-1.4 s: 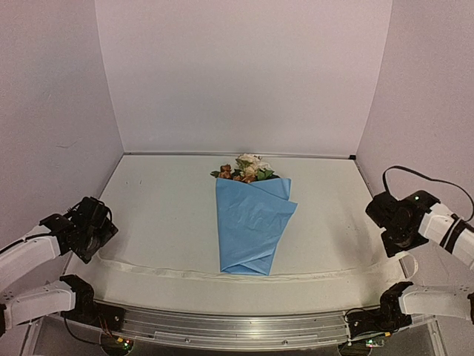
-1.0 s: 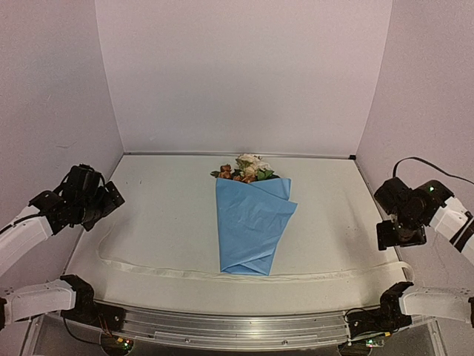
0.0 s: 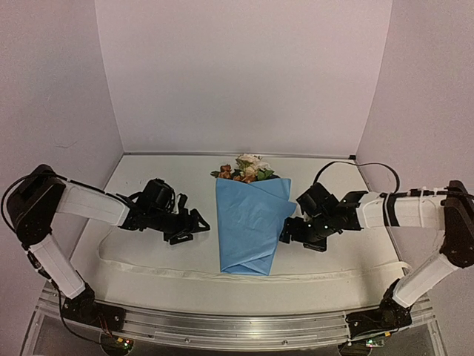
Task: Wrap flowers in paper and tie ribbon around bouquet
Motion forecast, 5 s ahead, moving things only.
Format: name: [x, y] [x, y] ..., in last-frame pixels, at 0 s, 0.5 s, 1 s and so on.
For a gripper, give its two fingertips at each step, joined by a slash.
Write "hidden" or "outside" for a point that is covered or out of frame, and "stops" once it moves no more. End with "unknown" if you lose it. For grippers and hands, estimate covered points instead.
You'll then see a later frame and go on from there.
bouquet in blue paper: [251, 217] [250, 216] [249, 216] [248, 217] [248, 222] [246, 233] [246, 240] stops
left gripper: [210, 228]/[193, 238] [215, 229]/[201, 238] [220, 230]/[210, 238] [223, 229]/[215, 236] [216, 222]/[206, 231] [205, 228]/[193, 238] [176, 227]/[164, 241] [130, 235]/[117, 253] [105, 256]/[94, 271] [107, 254]/[97, 263] [108, 252]/[103, 257]
right gripper: [281, 240]/[304, 245] [276, 237]/[294, 242] [271, 234]/[283, 238] [268, 232]/[274, 235] [269, 235]/[276, 238] [267, 250]/[274, 253] [269, 255]/[282, 261] [291, 252]/[312, 261] [328, 257]/[351, 265] [347, 267]/[369, 274] [353, 270]/[373, 277]

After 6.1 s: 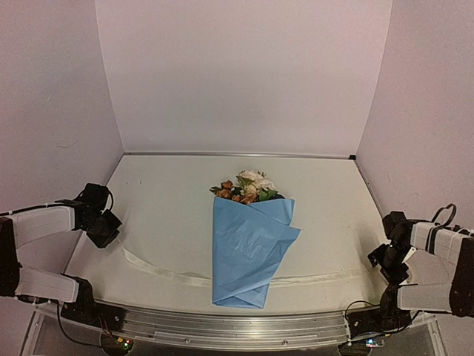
cream ribbon: [256, 280] [259, 276] [262, 272] [265, 245] [266, 234] [280, 233] [284, 235] [284, 239] [283, 242] [282, 242] [270, 240]
left gripper: [118, 234]/[116, 237] [119, 229]/[116, 232] [120, 224]/[117, 228] [126, 206]/[123, 210] [131, 193]/[128, 197] [230, 190]/[227, 195] [272, 193]/[271, 202] [281, 197]/[283, 210] [289, 201]/[295, 219] [262, 200]/[264, 208] [223, 201]/[222, 205]
right gripper: [372, 266]/[384, 277] [373, 257]/[382, 264] [375, 248]/[380, 250] [378, 231]/[381, 233] [375, 219]/[378, 221] [353, 218]/[357, 220] [340, 211]/[344, 213] [332, 200]/[335, 203] [323, 190]/[327, 192] [309, 180]/[313, 182] [277, 212]/[285, 212]

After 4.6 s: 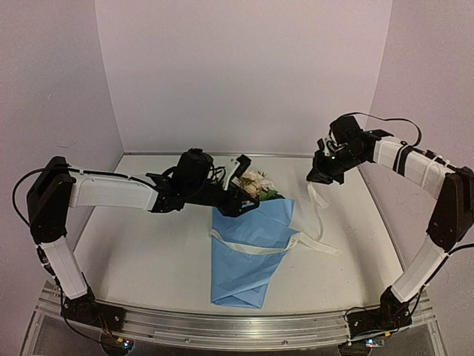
cream ribbon: [281, 242] [268, 240] [272, 250] [273, 251] [273, 251] [273, 250] [273, 250] [272, 251] [271, 255] [270, 258] [270, 260]
left gripper: [258, 200]/[258, 205] [217, 201]/[217, 205] [210, 200]/[209, 204] [205, 201]/[204, 205] [202, 205]/[201, 208] [202, 207]/[201, 210] [203, 210]/[202, 213] [203, 211]/[202, 214] [203, 211]/[203, 214] [207, 215]/[207, 220] [215, 223]/[216, 232]
right gripper: [307, 179]/[310, 181] [272, 217]/[281, 217] [263, 217]/[281, 215] [250, 228]/[267, 222] [246, 237]/[260, 231] [246, 235]/[256, 232] [247, 231]/[252, 231] [243, 231]/[247, 233] [241, 253]/[245, 255] [244, 263]/[247, 264] [246, 267]/[249, 269]

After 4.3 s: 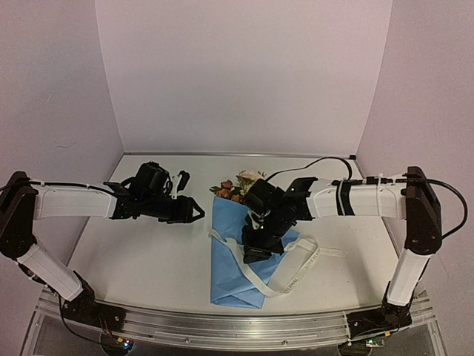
left gripper: [204, 213]/[204, 216] [212, 221]/[213, 228] [220, 228]/[223, 240] [225, 235]/[228, 247] [229, 240]/[230, 249] [228, 240]/[228, 243] [230, 231]/[230, 234] [235, 222]/[235, 225] [240, 214]/[239, 217] [240, 212]/[237, 215] [247, 222]/[237, 224]
right gripper: [244, 261]/[247, 263] [245, 266]/[248, 267] [247, 270]/[250, 272] [247, 272]/[251, 274] [247, 272]/[251, 274] [248, 269]/[251, 272] [248, 257]/[252, 259] [254, 246]/[263, 249] [260, 236]/[273, 240] [285, 232]/[300, 234] [308, 237]/[323, 237]

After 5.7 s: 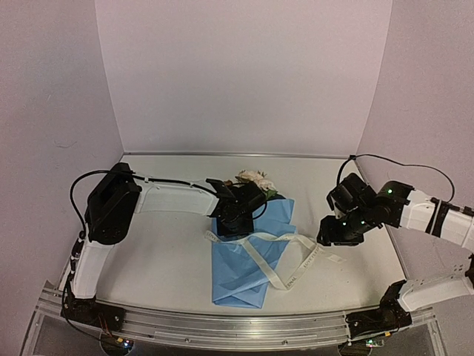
cream ribbon: [270, 251] [269, 247] [267, 247] [267, 249] [267, 249] [267, 249] [267, 248] [266, 247] [265, 244] stops
left gripper: [245, 234]/[238, 236] [244, 226]/[238, 228] [242, 227]/[237, 229] [241, 232]/[237, 233] [242, 230]/[237, 231] [240, 228]/[236, 229] [238, 228]/[234, 229] [231, 219]/[227, 221] [224, 208]/[221, 210] [222, 204]/[219, 206] [214, 196]/[211, 198]
right gripper: [318, 243]/[334, 244] [320, 249]/[334, 249] [319, 254]/[332, 252] [318, 256]/[331, 254] [316, 259]/[328, 258] [312, 265]/[323, 263] [308, 266]/[316, 265] [314, 270]/[320, 269] [321, 271]/[328, 269] [313, 268]/[320, 267] [312, 267]/[318, 267]

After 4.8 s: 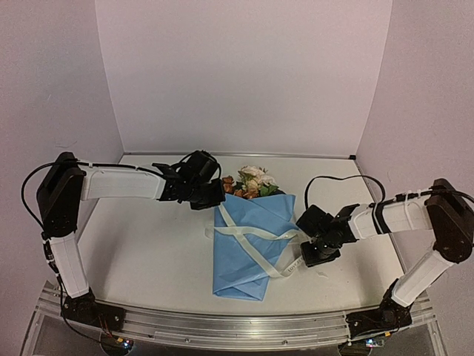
cream ribbon: [264, 244] [261, 239] [258, 235] [256, 234] [256, 234] [252, 233] [245, 233] [242, 234] [245, 234] stops
left gripper: [221, 203]/[218, 205] [206, 188]/[203, 190] [190, 180]/[187, 183] [172, 188]/[169, 192] [171, 186]/[168, 190] [157, 190]/[154, 194] [135, 202]/[132, 206] [126, 213]/[122, 221] [146, 205]/[134, 227] [187, 212]/[179, 233] [212, 216]/[206, 237]
right gripper: [307, 266]/[313, 266] [319, 268]/[325, 268] [327, 269]/[332, 269] [326, 269]/[331, 268] [307, 252]/[316, 260] [307, 248]/[316, 256] [313, 241]/[320, 250] [312, 234]/[318, 243] [308, 228]/[315, 237] stops

